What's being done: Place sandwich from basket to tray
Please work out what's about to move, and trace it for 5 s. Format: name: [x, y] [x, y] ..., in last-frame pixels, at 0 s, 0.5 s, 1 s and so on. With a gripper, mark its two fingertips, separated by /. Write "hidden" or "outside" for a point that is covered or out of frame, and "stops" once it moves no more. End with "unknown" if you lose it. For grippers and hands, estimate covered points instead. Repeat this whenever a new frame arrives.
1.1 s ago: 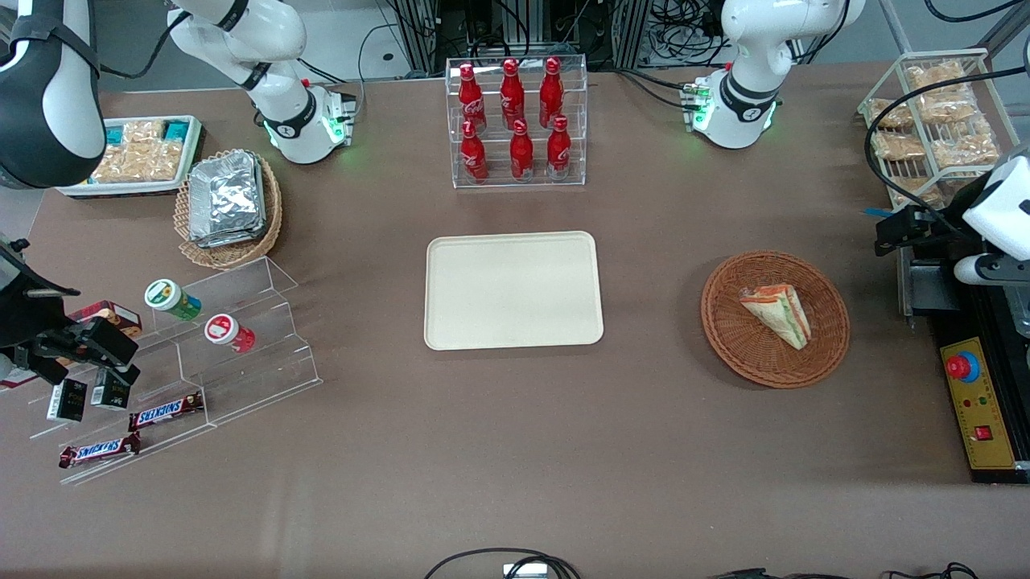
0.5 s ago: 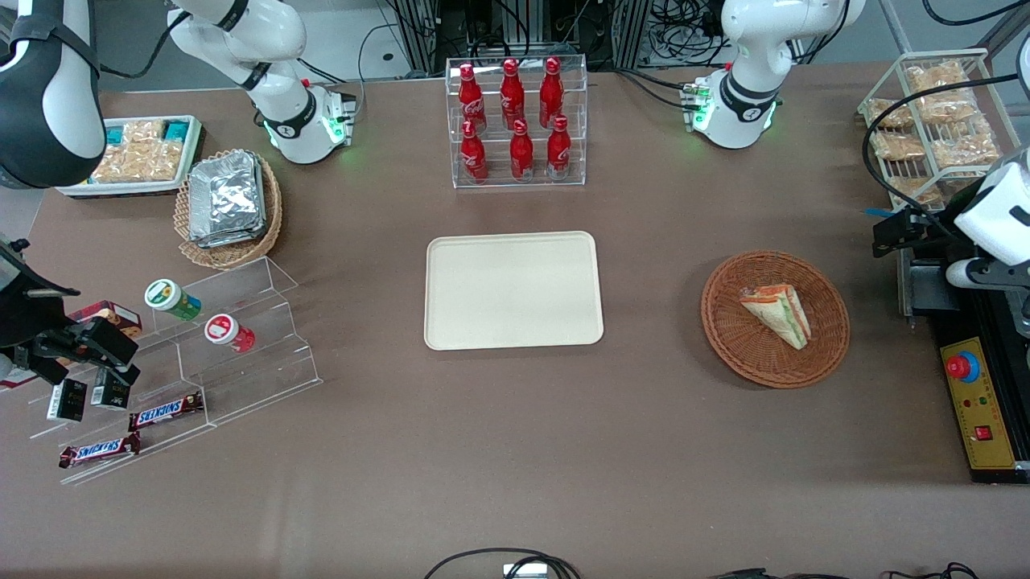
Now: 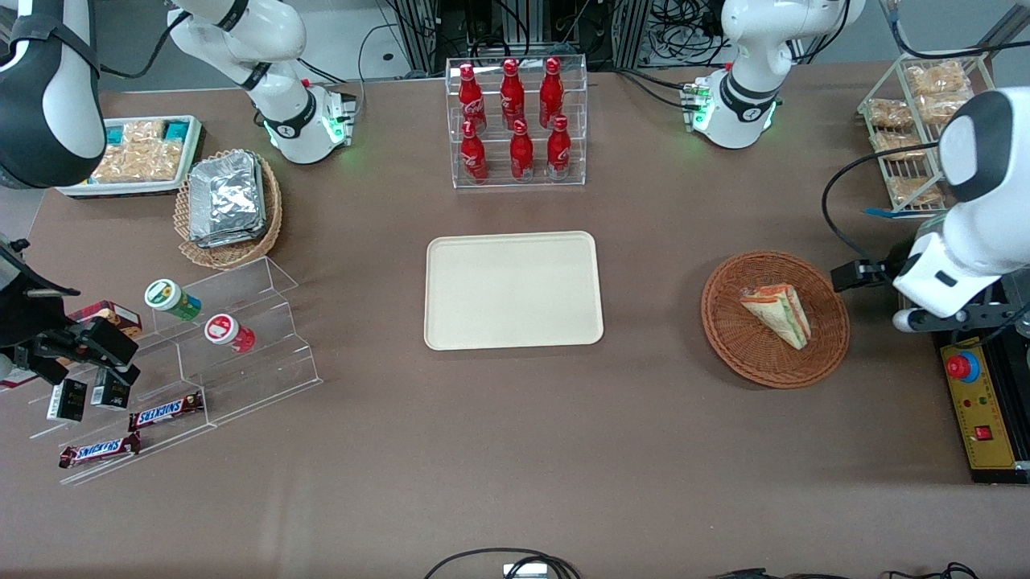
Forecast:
wrapped triangular sandwich: [779, 312] [779, 312] [779, 312] [779, 312] [779, 312] [779, 312] [787, 312] [794, 310] [750, 305] [671, 295] [616, 286]
gripper: [837, 287]/[894, 282] [802, 306]/[849, 292] [788, 308]/[828, 287] [780, 315]/[815, 290] [769, 314]/[801, 290] [767, 312]/[792, 293] [778, 305]/[786, 299] [793, 298]/[800, 294] [747, 291]/[756, 290] [668, 277]/[677, 278] [602, 264]/[611, 264]

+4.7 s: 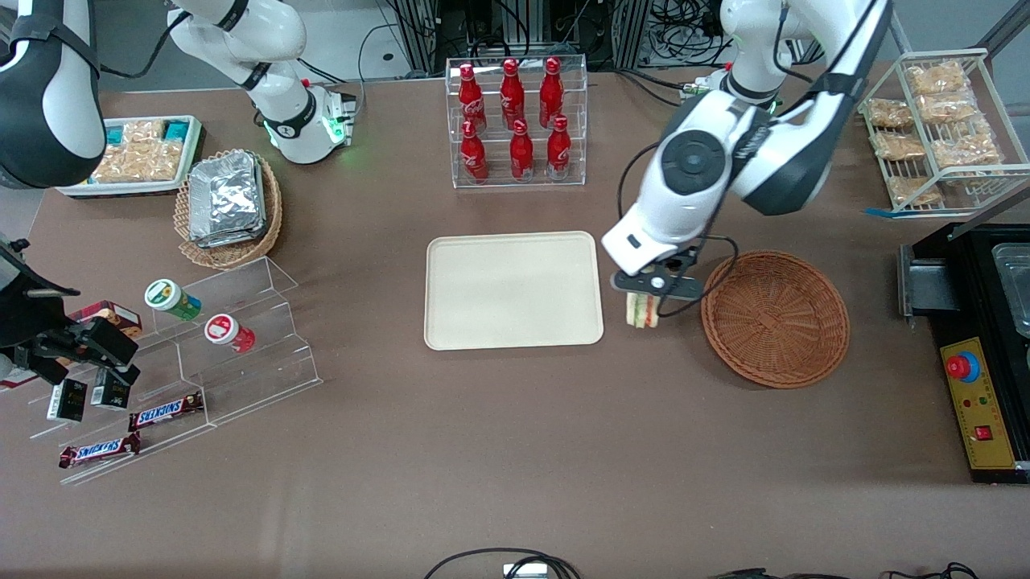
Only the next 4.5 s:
wrapped triangular sandwich: [644, 291] [601, 284] [567, 277] [560, 273] stops
gripper: [643, 269]/[652, 270] [585, 266]/[593, 267] [563, 266]/[570, 266] [559, 260]/[565, 261] [551, 259]/[574, 260] [554, 282]/[597, 277] [630, 338]/[677, 319] [720, 348]/[771, 326] [775, 321]/[831, 302] [838, 271]/[902, 263]

